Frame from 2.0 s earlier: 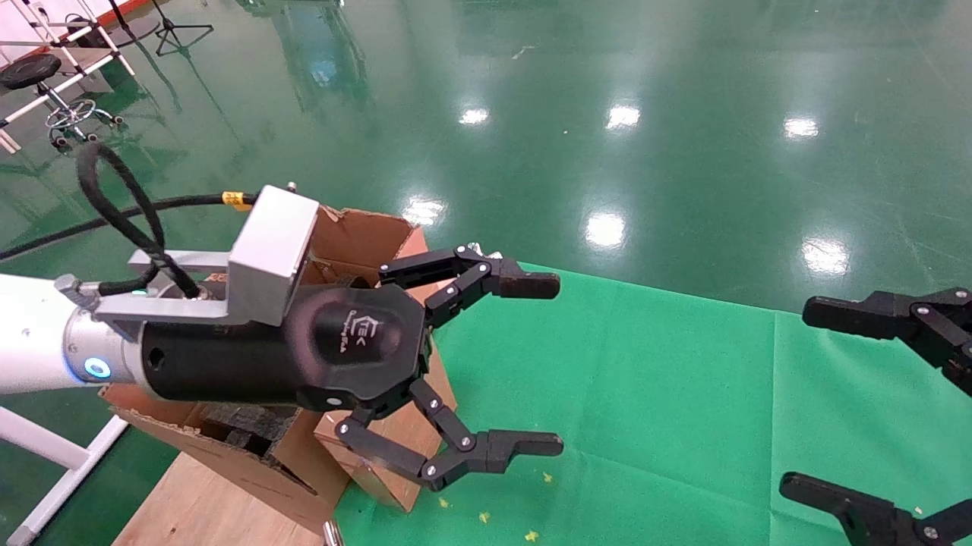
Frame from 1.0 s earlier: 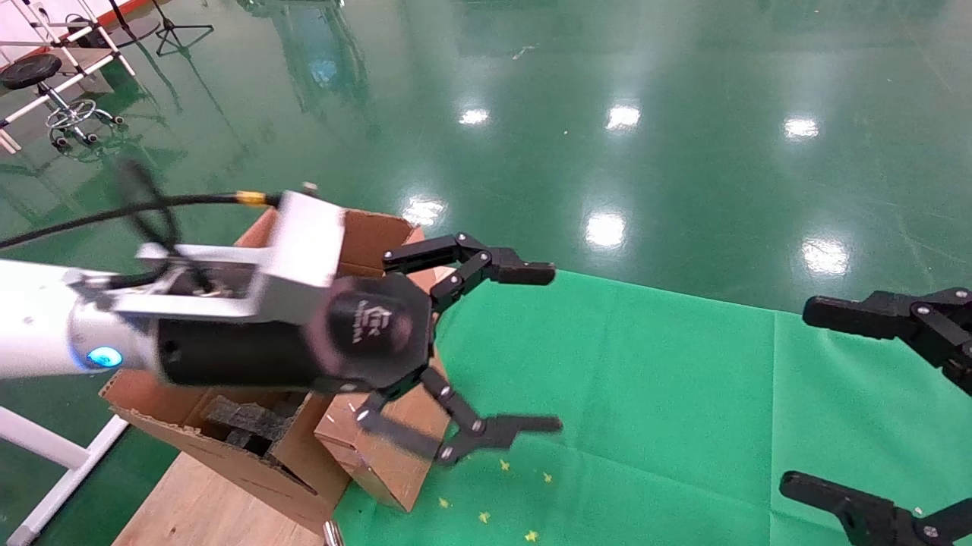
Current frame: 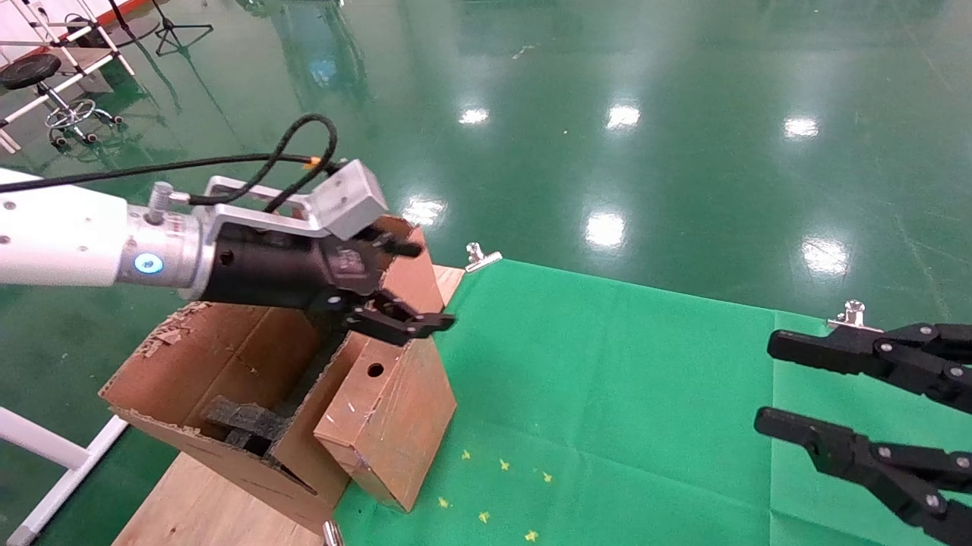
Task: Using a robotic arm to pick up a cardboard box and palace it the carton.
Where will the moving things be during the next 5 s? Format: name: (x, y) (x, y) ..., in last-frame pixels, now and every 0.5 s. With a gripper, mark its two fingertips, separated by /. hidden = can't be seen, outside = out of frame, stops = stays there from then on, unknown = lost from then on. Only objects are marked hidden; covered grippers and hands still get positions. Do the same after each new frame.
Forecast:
small brown cardboard box: (389, 406) (389, 406) (389, 406) (389, 406) (388, 406) (385, 405) (381, 366) (335, 227) (209, 228) (220, 267) (231, 306)
robot's left gripper: (457, 351)/(437, 286) (420, 372)/(390, 323) (422, 403)/(391, 355) (425, 411)/(396, 361) (425, 410)/(397, 362) (425, 404)/(404, 368) (426, 350)/(415, 331) (345, 176)/(334, 163) (238, 221)/(227, 209) (258, 264)/(246, 255) (268, 292)/(257, 283)

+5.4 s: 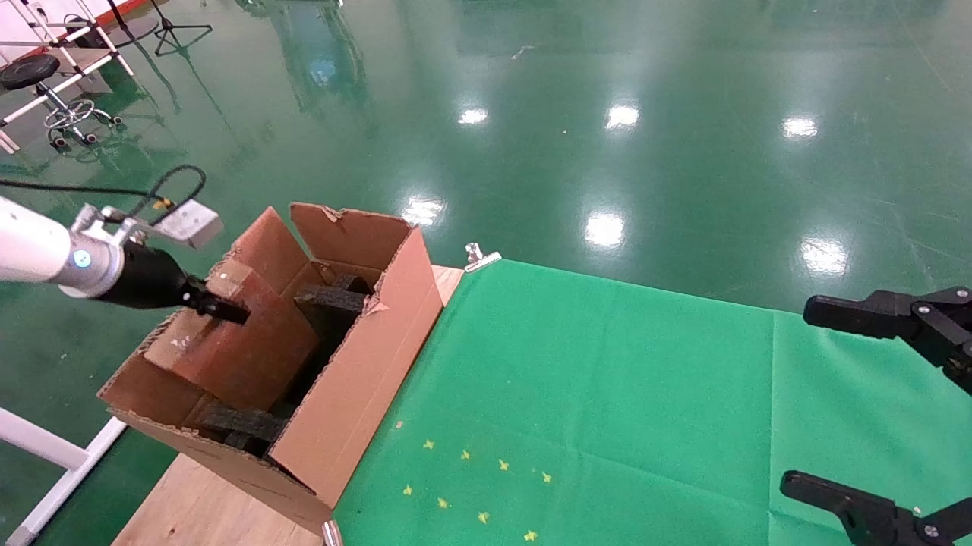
small brown cardboard box: (240, 337) (242, 352) (243, 356) (255, 363) (296, 390) (296, 390) (296, 390) (296, 390) (296, 390) (296, 390) hidden
robot's left gripper: (267, 319)/(256, 311) (266, 342)/(256, 335) (264, 342)/(253, 334) (275, 334)/(256, 319) (307, 267)/(277, 243) (321, 254)/(287, 225) (393, 248)/(363, 212) (469, 265)/(445, 214) (541, 330)/(525, 246) (600, 498)/(599, 339) outside/(612, 366)

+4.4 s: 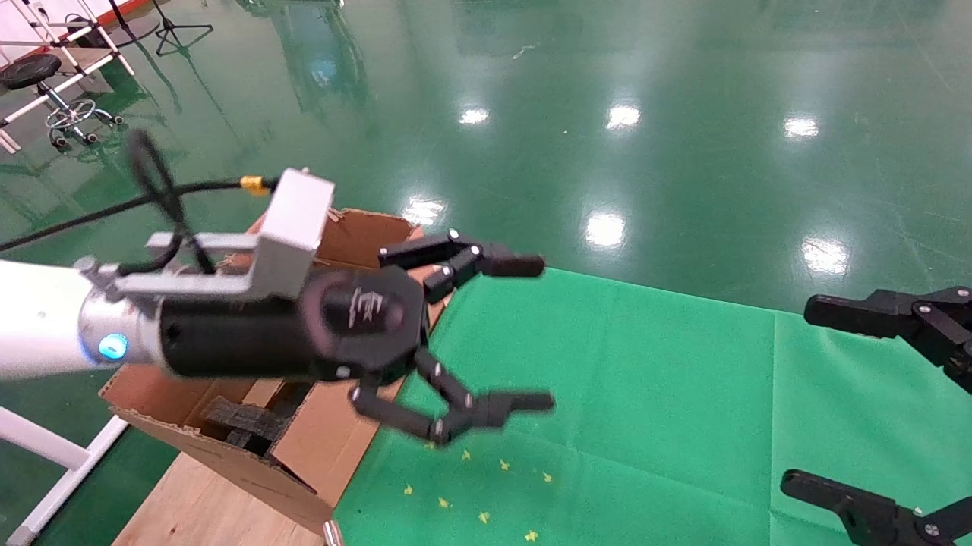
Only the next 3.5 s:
robot's left gripper: (592, 458)/(587, 317) outside/(614, 370) (606, 530)/(607, 356) (605, 522)/(606, 352) stops

